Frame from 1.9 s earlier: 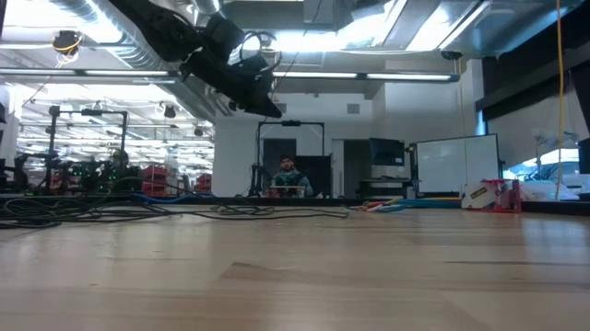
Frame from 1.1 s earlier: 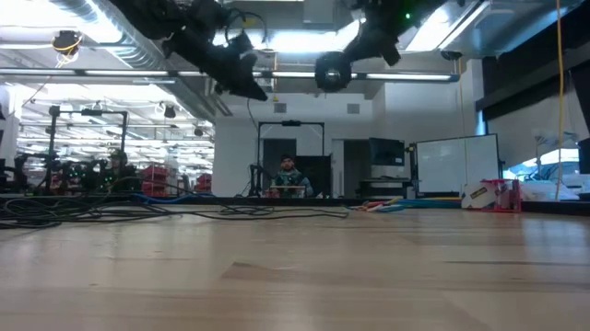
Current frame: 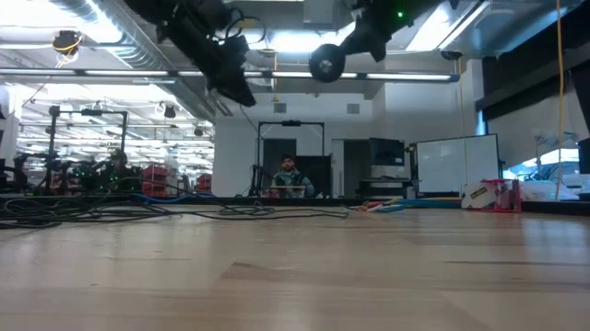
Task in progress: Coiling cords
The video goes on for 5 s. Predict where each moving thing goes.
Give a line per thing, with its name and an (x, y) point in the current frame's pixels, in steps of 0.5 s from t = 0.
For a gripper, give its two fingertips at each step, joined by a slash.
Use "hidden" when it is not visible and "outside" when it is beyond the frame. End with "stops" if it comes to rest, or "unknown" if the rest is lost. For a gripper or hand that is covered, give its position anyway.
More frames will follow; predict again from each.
black cord spool: (326, 63) (332, 77) (319, 87) (315, 84) (315, 78) (314, 72) (317, 71) stops
robot's left gripper: (249, 105)/(252, 104) (249, 76)/(252, 75) (303, 69)/(303, 69) (304, 72)/(304, 71) (305, 76)/(305, 76) (303, 69)/(303, 69) (302, 60)/(302, 60) (310, 62)/(310, 62) stops
robot's right gripper: (334, 56)/(335, 56) (338, 70)/(338, 69) (323, 81)/(323, 81) (319, 76)/(319, 76) (318, 71)/(318, 71) (374, 85)/(375, 87) (358, 122)/(364, 120) (351, 113)/(357, 112) (344, 127)/(349, 126) (326, 146)/(331, 146) (330, 152)/(332, 152)

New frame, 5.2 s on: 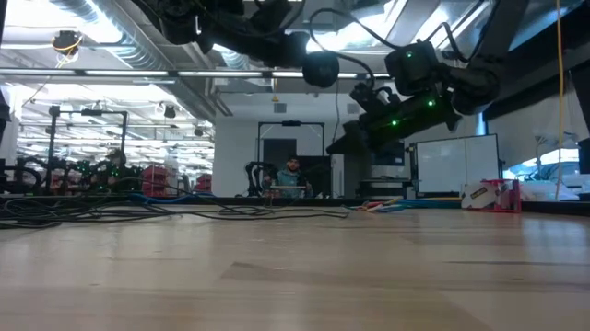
black cord spool: (321, 69) (331, 42) (330, 45) (324, 65) (325, 69) (328, 70) (328, 72) (328, 72) (327, 72) (330, 65) (333, 54)
robot's left gripper: (311, 61)/(311, 61) (320, 38)/(320, 38) (318, 42)/(318, 42) (315, 58)/(315, 58) (317, 61)/(317, 61) (319, 62)/(319, 62) (318, 64)/(319, 64) (318, 64)/(319, 64) (318, 65)/(318, 65) (318, 65)/(318, 65) (324, 37)/(324, 37)
robot's right gripper: (327, 151)/(328, 151) (320, 136)/(320, 136) (290, 106)/(290, 106) (310, 65)/(311, 65) (307, 37)/(307, 37) (314, 29)/(314, 29) (343, 22)/(343, 21) (351, 18)/(351, 18) (341, 2)/(341, 2) (352, 22)/(352, 22) (386, 88)/(385, 87)

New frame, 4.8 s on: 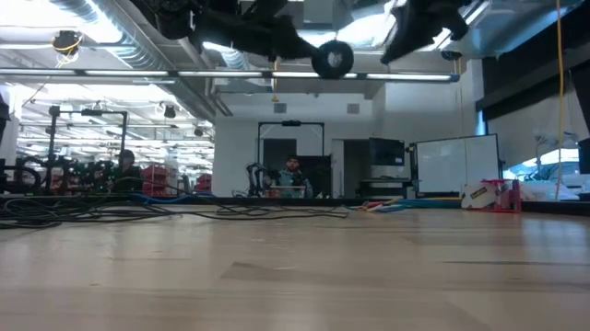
black cord spool: (333, 60) (332, 45) (332, 30) (332, 19) (331, 23) (331, 25) (331, 26) (330, 23) (329, 18) (328, 20) (327, 30)
robot's left gripper: (322, 52)/(322, 52) (323, 20)/(323, 20) outside (320, 17)/(320, 17) (319, 21)/(319, 21) (319, 22)/(320, 22) (319, 23)/(320, 23) (319, 23)/(320, 23) (322, 1)/(322, 1) (324, 4)/(324, 4) (325, 17)/(325, 17)
robot's right gripper: (383, 64)/(383, 64) (377, 109)/(376, 108) (336, 96)/(336, 96) (334, 109)/(334, 108) (382, 117)/(380, 113) (388, 69)/(387, 69) (363, 55)/(365, 54) (367, 59)/(368, 58) (362, 76)/(362, 76) (352, 67)/(352, 67) (366, 47)/(369, 45)

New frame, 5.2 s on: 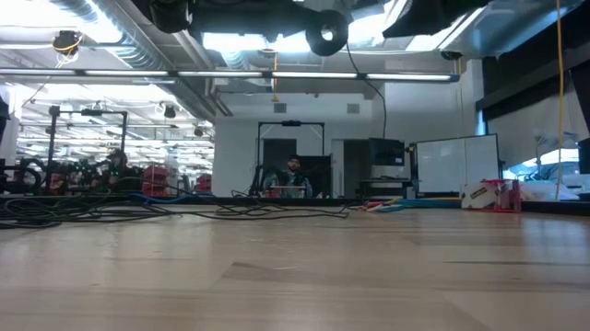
black cord spool: (326, 33) (326, 33) (326, 33) (326, 31) (325, 28) (325, 27) (326, 27) (327, 30) (329, 24) (338, 15) (346, 6)
robot's left gripper: (325, 19)/(325, 19) (325, 19)/(325, 19) (324, 19)/(324, 19) (323, 19)/(323, 19) (325, 13)/(325, 13) (327, 11)/(327, 11) (329, 9)/(329, 9) (329, 12)/(329, 12) (332, 2)/(332, 2) (332, 2)/(332, 2) (308, 35)/(310, 34)
robot's right gripper: (382, 36)/(386, 34) (379, 32)/(381, 30) (377, 28)/(378, 27) (377, 31)/(379, 30) (372, 7)/(372, 8) (349, 10)/(351, 10) (344, 21)/(345, 20) (346, 19)/(347, 19) (341, 19)/(342, 19) (341, 20)/(341, 20) (353, 12)/(353, 12)

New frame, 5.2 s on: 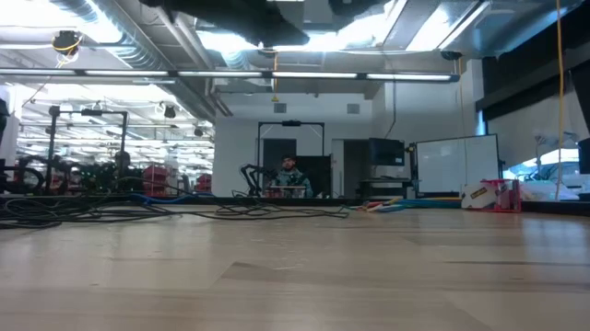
black cord spool: (349, 3) (348, 12) (348, 12) (348, 11) (348, 13) (348, 15) (349, 17) (349, 19) (349, 18) (351, 29) (355, 47)
robot's left gripper: (307, 47)/(309, 46) (361, 67)/(366, 64) (390, 82)/(397, 78) (399, 78)/(403, 76) (359, 136)/(359, 136) (351, 118)/(351, 118) (367, 143)/(372, 143) (394, 133)/(404, 135) (400, 123)/(406, 124) (392, 136)/(392, 136) (342, 149)/(342, 149)
robot's right gripper: outside (361, 3)/(361, 3) (360, 5)/(360, 5) (359, 4)/(360, 4) (359, 7)/(360, 7) (361, 14)/(362, 14) (361, 9)/(361, 9) (361, 11)/(361, 11) (361, 11)/(361, 11) (361, 13)/(361, 13) (364, 34)/(364, 34)

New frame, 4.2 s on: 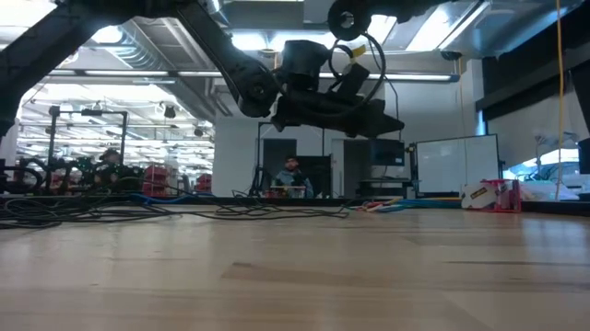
black cord spool: (349, 18) (353, 36) (356, 54) (370, 79) (359, 95) (346, 66) (333, 38) (332, 32) (335, 32) (336, 32) (336, 19)
robot's left gripper: (402, 124)/(403, 125) (372, 146)/(372, 146) (325, 142)/(325, 142) (312, 88)/(312, 88) (335, 57)/(335, 57) (349, 42)/(350, 42) (352, 60)/(352, 60) (327, 96)/(327, 96) (324, 104)/(324, 104) (323, 124)/(323, 124) (319, 130)/(319, 130)
robot's right gripper: (361, 11)/(361, 11) (362, 18)/(362, 18) (366, 44)/(366, 44) (378, 69)/(378, 69) (366, 85)/(366, 84) (353, 67)/(354, 67) (344, 34)/(344, 34) (343, 31)/(343, 31) (348, 22)/(348, 22) (348, 21)/(348, 21) (348, 13)/(348, 13)

